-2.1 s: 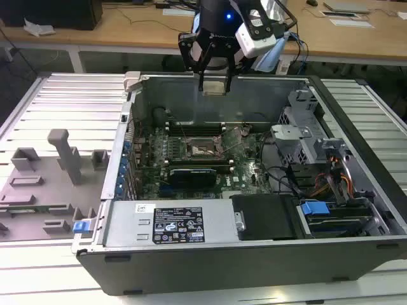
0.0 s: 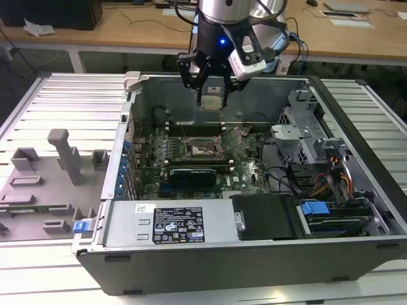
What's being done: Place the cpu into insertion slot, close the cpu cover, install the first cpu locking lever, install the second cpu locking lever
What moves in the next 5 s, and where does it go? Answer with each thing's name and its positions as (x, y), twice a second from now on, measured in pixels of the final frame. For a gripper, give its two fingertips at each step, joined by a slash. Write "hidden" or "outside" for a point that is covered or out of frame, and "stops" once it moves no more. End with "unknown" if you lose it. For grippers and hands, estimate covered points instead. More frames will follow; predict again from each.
silver cpu chip: (212, 103) (212, 104) (213, 104) (213, 105) (213, 105) (213, 106) (214, 107) (214, 109) (214, 110) (214, 112) (214, 114)
gripper: (222, 105)/(201, 103) (223, 106)/(202, 103) (224, 107)/(203, 103) (225, 108)/(204, 103) (225, 109)/(205, 103) (226, 111)/(207, 103) (226, 113)/(209, 104) (226, 115)/(210, 105) (226, 116)/(211, 106) (226, 118)/(212, 107) (225, 121)/(213, 109)

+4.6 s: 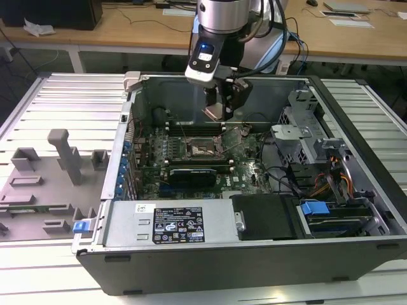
silver cpu chip: (214, 112) (214, 114) (213, 116) (213, 119) (212, 121) (211, 123) (208, 127) (207, 131) (206, 133) (205, 136) (205, 137)
gripper: (226, 119)/(213, 107) (225, 121)/(213, 109) (222, 123)/(211, 111) (221, 126)/(212, 113) (220, 129)/(214, 115) (218, 131)/(214, 117) (215, 134)/(211, 120) (212, 138)/(209, 124) (211, 141)/(208, 127) (210, 144)/(207, 131) (209, 145)/(207, 132)

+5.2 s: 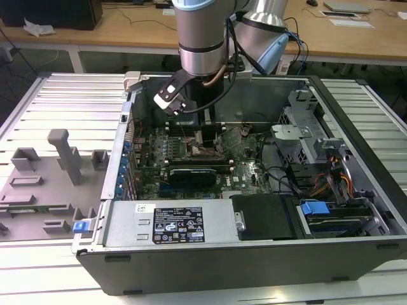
silver cpu chip: (205, 138) (204, 139) (203, 140) (202, 142) (202, 144) stops
gripper: (208, 146)/(207, 132) (207, 147)/(205, 133) (206, 147)/(205, 134) (205, 149)/(204, 136) (204, 152)/(204, 139) stops

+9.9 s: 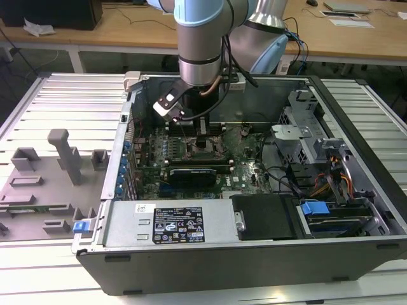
gripper: (202, 146)/(202, 146) (203, 145)/(203, 145) (203, 146)/(203, 146) (203, 146)/(203, 146) (203, 146)/(203, 146) (203, 143)/(203, 143) (204, 137)/(204, 136) (204, 131)/(204, 130) stops

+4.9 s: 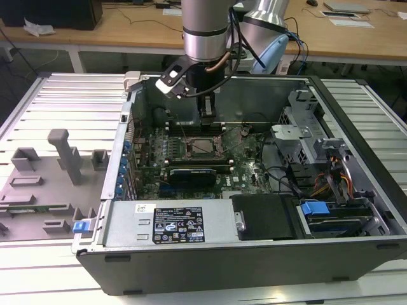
gripper: (206, 131)/(206, 130) (206, 130)/(206, 130) (206, 128)/(206, 128) (213, 128)/(213, 128) (226, 128)/(226, 128) (233, 128)/(233, 128) (243, 128)/(243, 128) (248, 128)/(248, 128) (249, 131)/(249, 131) (249, 134)/(249, 133) (249, 135)/(249, 135)

